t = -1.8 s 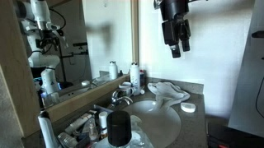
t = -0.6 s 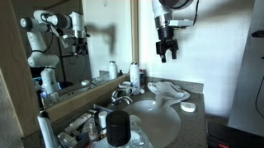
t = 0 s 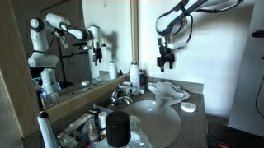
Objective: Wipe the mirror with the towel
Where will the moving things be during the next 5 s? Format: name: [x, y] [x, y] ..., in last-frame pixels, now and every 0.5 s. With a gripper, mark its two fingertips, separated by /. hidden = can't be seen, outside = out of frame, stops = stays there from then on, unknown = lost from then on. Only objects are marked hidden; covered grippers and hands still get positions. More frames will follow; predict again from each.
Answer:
white towel: [168, 93] [168, 93] [168, 94] [168, 94] [169, 94] [172, 93] [174, 88] [168, 78] [153, 64] [133, 49] [113, 34]
gripper: [171, 69]/[163, 72] [171, 78]/[164, 81] [169, 85]/[162, 89] [166, 89]/[162, 91] [165, 90]/[164, 90] [174, 85]/[172, 86] [176, 73]/[174, 73] [168, 57]/[165, 57] [155, 42]/[152, 42] [131, 22]/[129, 21] [114, 2]/[111, 1]

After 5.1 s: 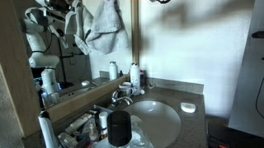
white towel: [107, 30] [108, 27] [107, 27] [105, 30] [103, 33] [100, 36] [111, 40] [116, 40] [116, 40] [114, 39] [104, 37]
gripper: outside outside [102, 3]/[100, 2] [98, 3]/[96, 2] [87, 7]/[85, 6] [92, 12]/[89, 11] [105, 19]/[103, 19] [114, 21]/[112, 21] [113, 21]/[111, 20] [106, 17]/[104, 17] [92, 11]/[90, 11]

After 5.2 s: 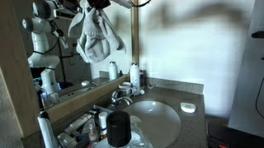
white towel: [100, 36] [101, 35] [111, 33] [119, 32] [122, 33] [117, 33] [106, 30] [106, 31] [106, 31] [107, 31] [114, 30]
gripper: [91, 11]/[88, 10] [93, 11]/[91, 10] [105, 10]/[103, 9] [118, 14]/[116, 14] [118, 14]/[116, 14] [112, 12]/[110, 12] [94, 6]/[92, 6] [88, 6]/[86, 6] [93, 8]/[91, 7] [106, 10]/[105, 9] [113, 12]/[111, 11]

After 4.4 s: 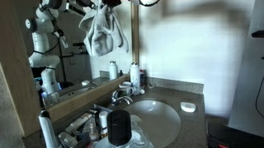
white towel: [106, 32] [113, 31] [120, 29] [129, 28] [147, 34] [162, 46] [165, 64] [169, 81] [171, 87] stops
gripper: [104, 9]/[102, 9] [113, 12]/[111, 11] [115, 11]/[113, 10] [128, 6]/[126, 6] [147, 12]/[145, 12] [161, 25]/[159, 25] [162, 46]/[161, 46] [167, 64]/[166, 64] [170, 74]/[167, 74] [171, 72]/[162, 71] [168, 62]/[157, 61]

